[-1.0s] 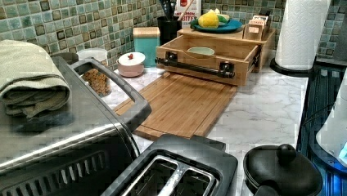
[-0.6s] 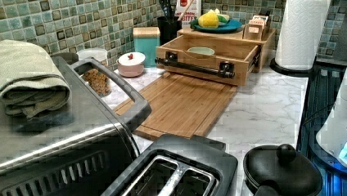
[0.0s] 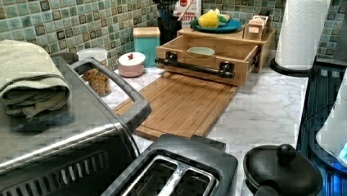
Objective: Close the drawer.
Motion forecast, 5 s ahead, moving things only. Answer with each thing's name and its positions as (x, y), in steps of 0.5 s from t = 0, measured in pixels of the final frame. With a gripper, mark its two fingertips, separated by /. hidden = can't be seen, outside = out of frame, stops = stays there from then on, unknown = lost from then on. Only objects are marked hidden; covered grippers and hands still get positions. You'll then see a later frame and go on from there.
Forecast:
wooden drawer with black handle: (207, 57) (207, 57) (207, 57) (207, 57) (207, 57) (207, 57) (207, 57) (210, 55) (215, 51) (219, 48) (222, 45)
black robot gripper: (168, 28)/(171, 27) (172, 44)/(175, 43) (171, 60)/(175, 58) (172, 64)/(176, 63) (174, 74)/(178, 73) (175, 85)/(179, 84) (187, 86)/(191, 85) (195, 78)/(198, 78) (198, 73)/(201, 72) (202, 68)/(205, 67) (207, 63)/(210, 62)

